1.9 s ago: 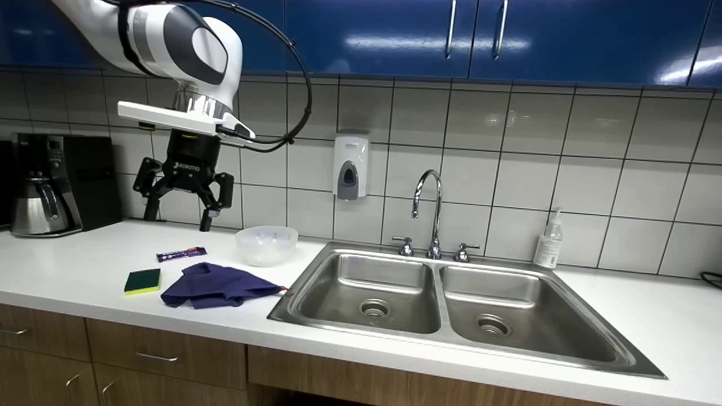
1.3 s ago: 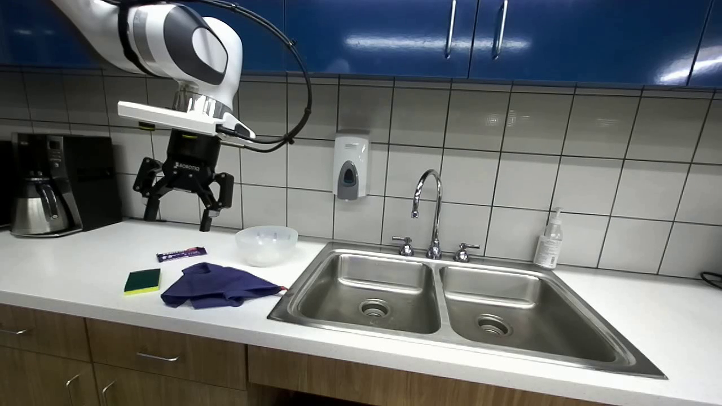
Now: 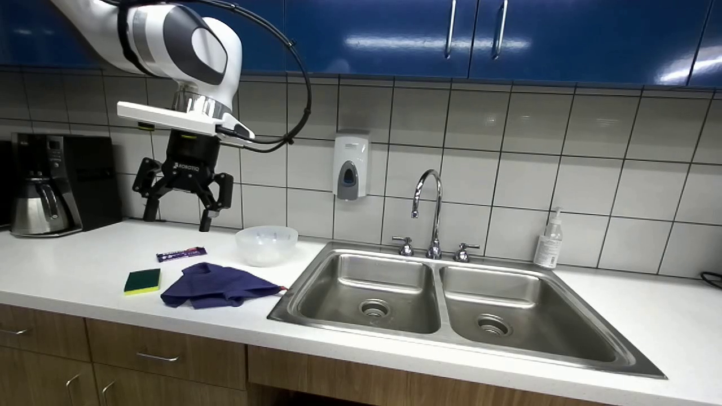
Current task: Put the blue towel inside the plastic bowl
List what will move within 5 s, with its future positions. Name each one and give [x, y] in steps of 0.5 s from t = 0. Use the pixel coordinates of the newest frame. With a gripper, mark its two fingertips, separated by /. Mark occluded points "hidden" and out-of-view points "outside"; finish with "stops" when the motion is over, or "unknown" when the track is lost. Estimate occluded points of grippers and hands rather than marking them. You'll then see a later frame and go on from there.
gripper: [203, 232]/[151, 222] [151, 248]/[94, 240] [130, 267]/[76, 262] [155, 274]/[108, 272] [182, 268]/[143, 266] [197, 264]/[167, 260] [206, 264]/[185, 257] [209, 268]/[199, 261] [206, 271]/[202, 262] [209, 279]/[205, 269] [209, 289]/[205, 279]

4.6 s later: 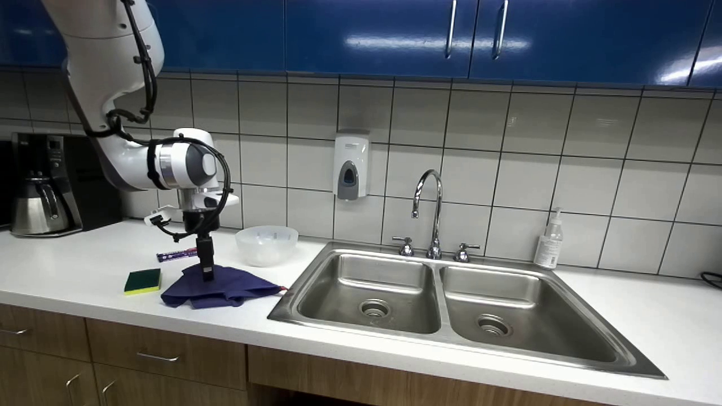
dark blue towel: [217, 285] [217, 286] [217, 286] [219, 287] [221, 288] [217, 290] [216, 283] [217, 272] [224, 263] [236, 239] [247, 230]
gripper: [210, 281]/[206, 271] [208, 290]/[205, 279] [208, 291]/[204, 280] [211, 290]/[207, 280] [214, 288]/[213, 285] [211, 290]/[210, 289] [208, 274]/[207, 273] [208, 255]/[208, 254] [216, 243]/[215, 242] [229, 221]/[227, 221] [241, 207]/[238, 206]

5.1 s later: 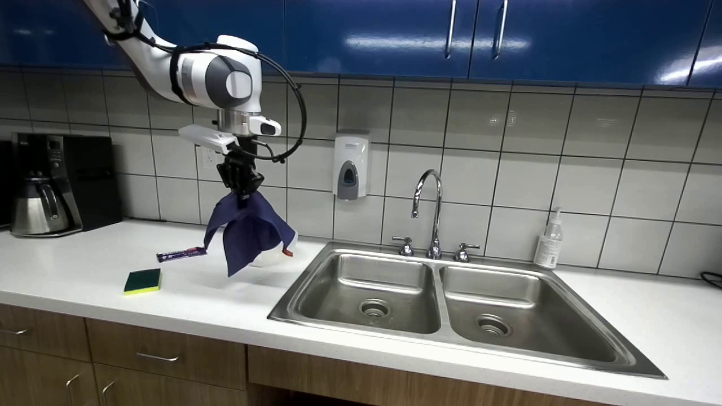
dark blue towel: [248, 229] [257, 232] [257, 230] [256, 228] [256, 228] [260, 234] [264, 238] [264, 241] stops
gripper: [242, 208]/[239, 207] [250, 214]/[247, 213] [254, 208]/[251, 207] [250, 196]/[248, 194] [247, 205]/[245, 203] [251, 213]/[249, 212] [256, 222]/[254, 221] [261, 232]/[259, 231] [273, 236]/[262, 228] [279, 233]/[262, 220] [281, 225]/[263, 213]

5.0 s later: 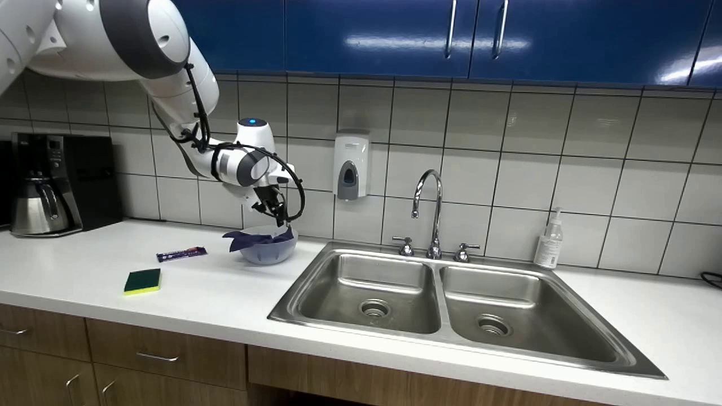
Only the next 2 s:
gripper: [281, 225]/[263, 213] [284, 221]/[265, 209] [277, 224]/[257, 212] [265, 225]/[242, 212] [242, 233]/[215, 219]

